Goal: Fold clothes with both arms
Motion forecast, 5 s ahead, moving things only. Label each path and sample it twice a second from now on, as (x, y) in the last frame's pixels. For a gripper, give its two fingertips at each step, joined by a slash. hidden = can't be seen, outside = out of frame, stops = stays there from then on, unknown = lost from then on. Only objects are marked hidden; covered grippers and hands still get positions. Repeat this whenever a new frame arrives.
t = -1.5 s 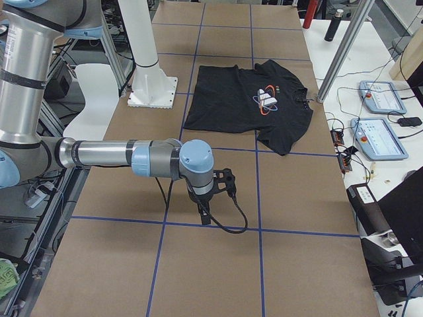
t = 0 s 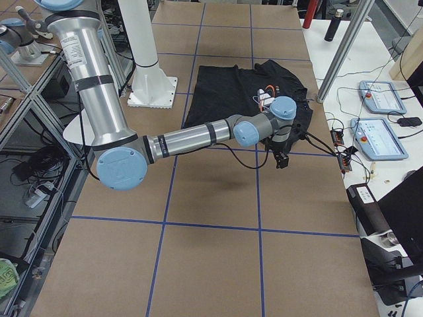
robot's right gripper: (267, 151)/(278, 167) (275, 144)/(287, 157) (281, 139)/(291, 152) (283, 140)/(290, 153) (282, 143)/(289, 156) (282, 148)/(287, 156) (283, 152)/(286, 157) (286, 152)/(287, 152) (291, 138)/(291, 138) (288, 114)/(288, 114) (287, 104)/(287, 104)

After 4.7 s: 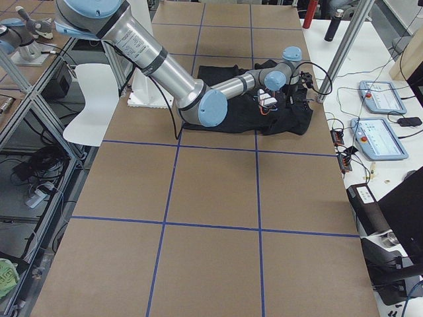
robot's left gripper: outside/(252, 1) outside/(252, 1) outside/(252, 1) outside/(252, 1) (261, 2)/(256, 6) (267, 14)/(264, 18) (272, 34)/(270, 39) (273, 49)/(272, 55) (272, 56)/(273, 61) stops
robot's right gripper: (287, 108)/(287, 108) (286, 102)/(286, 102) (284, 103)/(284, 103) (284, 96)/(285, 101) (283, 84)/(286, 95) (276, 91)/(280, 102) (264, 116)/(271, 129) (254, 140)/(263, 155) (253, 145)/(262, 160) stops

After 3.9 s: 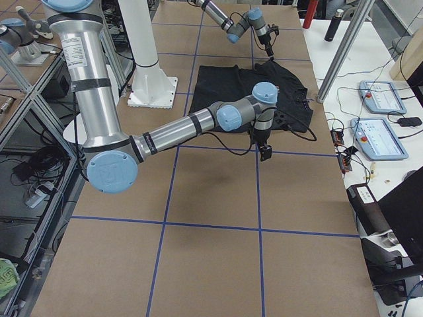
robot's left gripper: (272, 56)/(272, 61) (273, 58)/(273, 62) (273, 59)/(273, 62) (273, 59)/(273, 63) (272, 60)/(272, 63) (272, 62)/(272, 62) (275, 59)/(275, 59) (282, 60)/(282, 60) (277, 71)/(277, 71) (274, 79)/(274, 79) (278, 80)/(278, 80)

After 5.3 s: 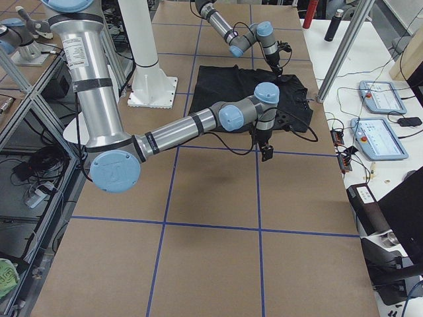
robot's left gripper: (279, 80)/(279, 81) (278, 78)/(281, 81) (266, 69)/(268, 74) (251, 61)/(252, 65) (231, 60)/(231, 65) (215, 59)/(213, 64) (203, 62)/(201, 68) (200, 65)/(199, 69) stops
robot's right gripper: (254, 145)/(264, 160) (255, 144)/(263, 159) (251, 132)/(256, 147) (239, 117)/(241, 132) (217, 113)/(217, 126) (198, 111)/(196, 124) (191, 110)/(190, 123) stops

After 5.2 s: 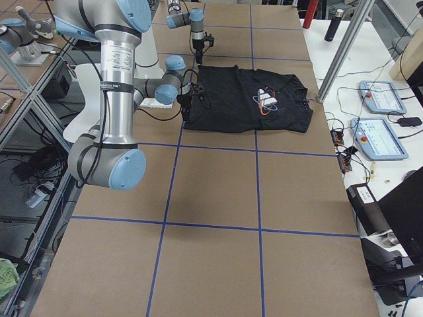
robot's right gripper: (190, 110)/(189, 123) (190, 110)/(189, 123) (190, 110)/(189, 123) (190, 113)/(189, 125) (190, 115)/(189, 128) (189, 118)/(188, 129) (187, 122)/(186, 130) (184, 125)/(184, 131) (183, 126)/(182, 131) stops

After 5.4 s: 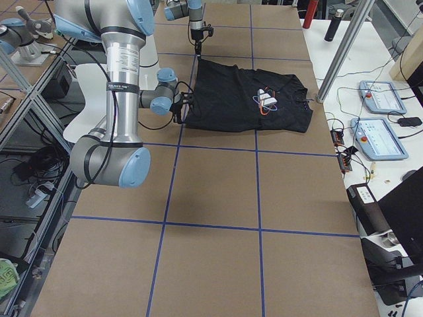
black printed T-shirt: (246, 99) (225, 96) (221, 95) (220, 94) (222, 94) (228, 96) (233, 97) (238, 98) (241, 99) stops
robot's left gripper: (199, 61)/(199, 61) (188, 48)/(188, 48) (176, 40)/(176, 40) (184, 40)/(184, 40) (202, 37)/(202, 37) (220, 39)/(220, 39) (235, 42)/(235, 42) (248, 44)/(248, 44) (258, 50)/(258, 50) (265, 57)/(265, 57) (267, 64)/(267, 64)
robot's right gripper: (180, 124)/(180, 124) (159, 111)/(159, 111) (145, 97)/(145, 97) (161, 96)/(161, 96) (177, 96)/(177, 96) (194, 98)/(194, 98) (213, 95)/(213, 95) (233, 99)/(233, 99) (248, 106)/(248, 106) (256, 116)/(256, 116) (257, 125)/(257, 125)

